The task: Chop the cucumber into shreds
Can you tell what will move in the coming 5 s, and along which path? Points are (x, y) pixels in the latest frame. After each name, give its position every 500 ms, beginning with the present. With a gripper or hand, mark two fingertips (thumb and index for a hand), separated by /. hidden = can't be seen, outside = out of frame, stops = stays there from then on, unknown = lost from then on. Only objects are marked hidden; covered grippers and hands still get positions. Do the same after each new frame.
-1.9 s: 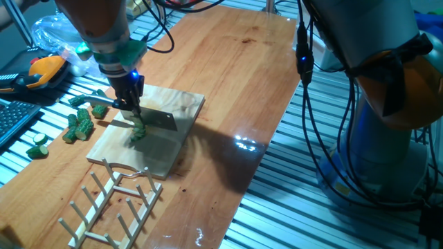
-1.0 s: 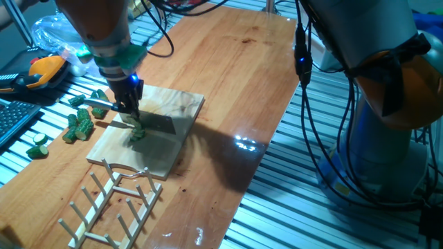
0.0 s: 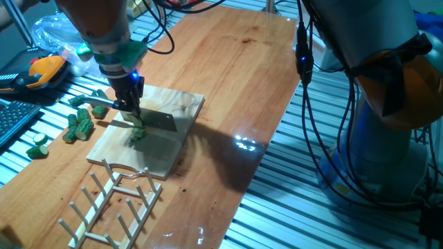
steel cleaver: (138, 116) (141, 118) (139, 117) (139, 114) (138, 112) (136, 113) (133, 112) (129, 113) (128, 112) (128, 111) (131, 109)
gripper: (135, 113)/(135, 113) (138, 115)/(138, 115) (135, 114)/(136, 113) (135, 111)/(135, 111) (134, 111)/(135, 110) (132, 111)/(132, 110) (131, 110)/(132, 109) (125, 111)/(125, 110) (123, 112)/(123, 111) (123, 111)/(123, 111) (128, 107)/(128, 107)

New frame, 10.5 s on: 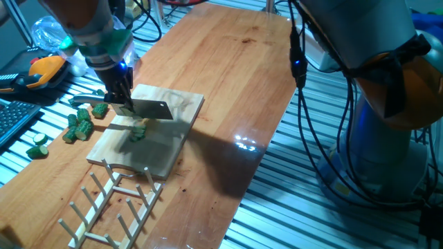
steel cleaver: (130, 107) (132, 111) (134, 116) (132, 114) (132, 116) (130, 125) (132, 118) (136, 120) (139, 120) (136, 116) (129, 113)
gripper: (127, 105)/(128, 105) (129, 111)/(129, 110) (130, 115)/(131, 114) (129, 109)/(129, 108) (128, 113)/(128, 112) (127, 122)/(127, 122) (127, 117)/(128, 117) (133, 119)/(133, 118) (136, 119)/(136, 119) (136, 120)/(137, 120) (128, 113)/(128, 112)

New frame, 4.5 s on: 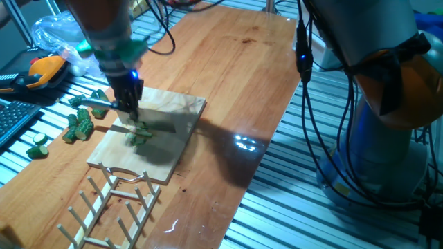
steel cleaver: (136, 116) (129, 113) (127, 113) (127, 107) (130, 104) (130, 107) (127, 121) (127, 141) (126, 142) stops
human hand: outside outside outside outside (91, 109)/(104, 106) (91, 121)/(98, 127) outside outside outside outside outside
gripper: (134, 117)/(134, 117) (126, 112)/(127, 112) (118, 113)/(119, 113) (123, 103)/(123, 103) (125, 102)/(125, 102) (125, 102)/(126, 102) (122, 116)/(122, 116) (123, 137)/(124, 136) stops

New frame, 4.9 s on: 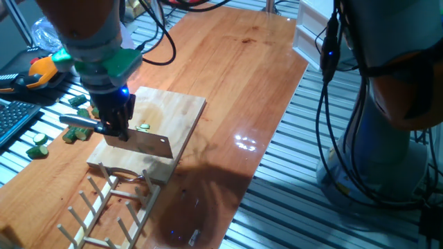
steel cleaver: (126, 138) (119, 144) (114, 156) (111, 157) (108, 158) (106, 165) (105, 172) (107, 174) (112, 175) (113, 177) (113, 179)
wooden peg rack: (111, 214) (111, 214) (111, 214) (110, 215) (108, 216) (108, 216) (108, 216) (107, 215) (104, 213) stops
gripper: (123, 136)/(123, 136) (115, 142)/(116, 142) (112, 154)/(112, 153) (109, 163)/(109, 162) (109, 156)/(110, 155) (108, 163)/(109, 162) (107, 173)/(107, 172) (109, 173)/(109, 172) (116, 169)/(116, 169) (114, 176)/(114, 175) (109, 179)/(112, 177)

